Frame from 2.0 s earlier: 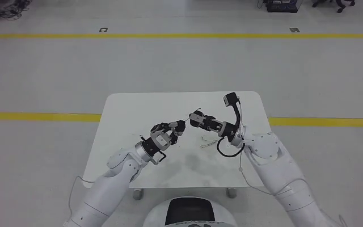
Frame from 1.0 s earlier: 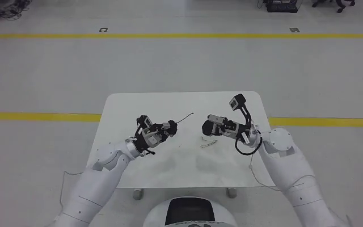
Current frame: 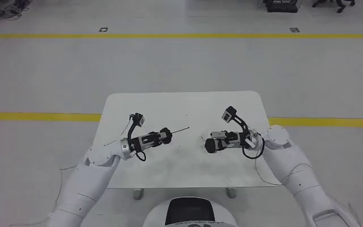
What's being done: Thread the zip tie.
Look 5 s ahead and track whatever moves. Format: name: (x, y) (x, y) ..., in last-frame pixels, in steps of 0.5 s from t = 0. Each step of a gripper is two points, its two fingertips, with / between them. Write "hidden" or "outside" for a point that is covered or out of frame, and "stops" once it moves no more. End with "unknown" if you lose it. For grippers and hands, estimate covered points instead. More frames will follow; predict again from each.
black zip tie: (178, 131) (180, 136) (184, 144) (187, 148) (188, 149) (189, 150) (189, 150) (190, 150) (189, 150) (187, 151) (185, 151)
robot's left gripper: (171, 133)/(171, 133) (171, 134)/(171, 134) (176, 147)/(176, 147) (178, 145)/(179, 145) (179, 147)/(179, 147) (181, 151)/(181, 151) (182, 150)/(182, 150) (182, 150)/(182, 150) (178, 153)/(182, 145) (178, 154)/(183, 144) (179, 152)/(184, 141)
robot's right gripper: (213, 133)/(205, 147) (208, 141)/(204, 153) (206, 147)/(202, 156) (203, 146)/(200, 155) (200, 145)/(199, 149) (199, 146)/(199, 148) (199, 147)/(198, 148) (198, 148)/(198, 148) (199, 147)/(199, 147) (196, 147)/(196, 147) (192, 149)/(192, 149)

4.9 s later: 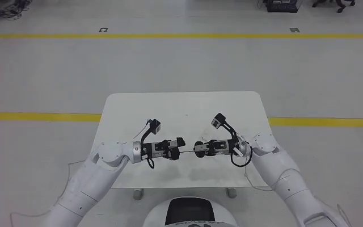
robot's left gripper: (178, 153)/(183, 141) (180, 154)/(185, 142) (182, 154)/(186, 143) (184, 154)/(189, 145) (186, 153)/(189, 146) (187, 152)/(189, 147) (188, 151)/(189, 148) stops

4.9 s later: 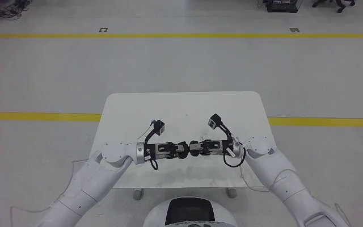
black zip tie: (181, 150) (179, 149) (174, 145) (158, 137) (153, 135) stops
robot's left gripper: (189, 149)/(189, 148) (188, 148)/(188, 148) (185, 146)/(185, 145) (165, 133)/(165, 133) (160, 132)/(160, 132) stops
robot's right gripper: (188, 147)/(188, 148) (192, 142)/(190, 148) (199, 137)/(195, 148) (199, 137)/(195, 148) (198, 135)/(197, 146) (198, 149)/(213, 145) (198, 146)/(212, 138) (196, 147)/(211, 130) (190, 149)/(205, 129) (194, 150)/(207, 127) (195, 154)/(205, 129)

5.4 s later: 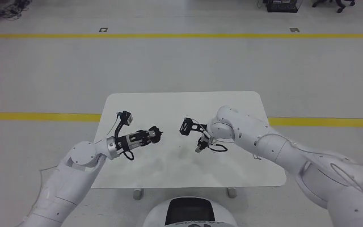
black zip tie: (208, 140) (208, 140) (208, 140) (208, 140) (208, 142) (207, 145) (207, 148) stops
thin dark zip tie: (209, 144) hidden hidden (209, 144) (208, 145) (208, 148) (208, 152) stops
robot's right gripper: (196, 153)/(205, 128) (200, 155)/(209, 129) (201, 152)/(211, 128) (205, 145)/(208, 139) (206, 145)/(206, 144) (205, 149)/(205, 149) (205, 156)/(206, 155) (206, 155)/(206, 154) (204, 158)/(209, 144) (204, 153)/(207, 146) (205, 151)/(206, 148)

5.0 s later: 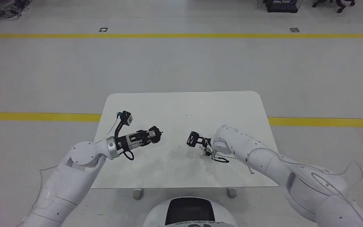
black zip tie: (152, 134) (152, 134) (152, 134) (152, 134) (152, 134) (152, 134) (152, 134) (155, 136) (163, 141) (164, 141) (165, 143)
black zip tie: (206, 150) (206, 150) (205, 147) (204, 144) (198, 132) (197, 122) (200, 117) (200, 117) (197, 121) (191, 122) (185, 126)
robot's left gripper: (160, 132)/(160, 132) (160, 132)/(160, 132) (160, 132)/(160, 132) (160, 132)/(160, 132) (160, 132)/(160, 132) (160, 132)/(160, 132) (160, 132)/(160, 132) (163, 132)/(163, 132) (169, 137)/(169, 137) (170, 136)/(170, 136) (171, 139)/(171, 139)
robot's right gripper: (205, 151)/(206, 148) (205, 150)/(206, 148) (205, 149)/(205, 149) (201, 143)/(201, 142) (196, 130)/(196, 130) (194, 124)/(194, 123) (200, 115)/(200, 115) (200, 115)/(201, 115) (197, 120)/(197, 120) (192, 121)/(192, 120) (185, 124)/(186, 124)

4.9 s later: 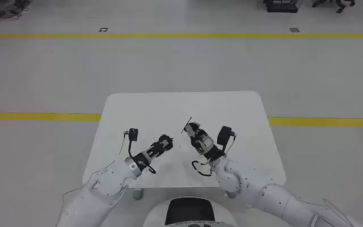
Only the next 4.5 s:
black zip tie: (186, 125) (183, 126) (182, 128) (181, 129) (180, 129) (178, 128) (176, 128) stops
robot's right gripper: (186, 124)/(187, 124) (184, 125)/(184, 125) (182, 127)/(182, 127) (181, 127)/(181, 127) (180, 127)/(180, 127) (177, 127)/(177, 127) stops

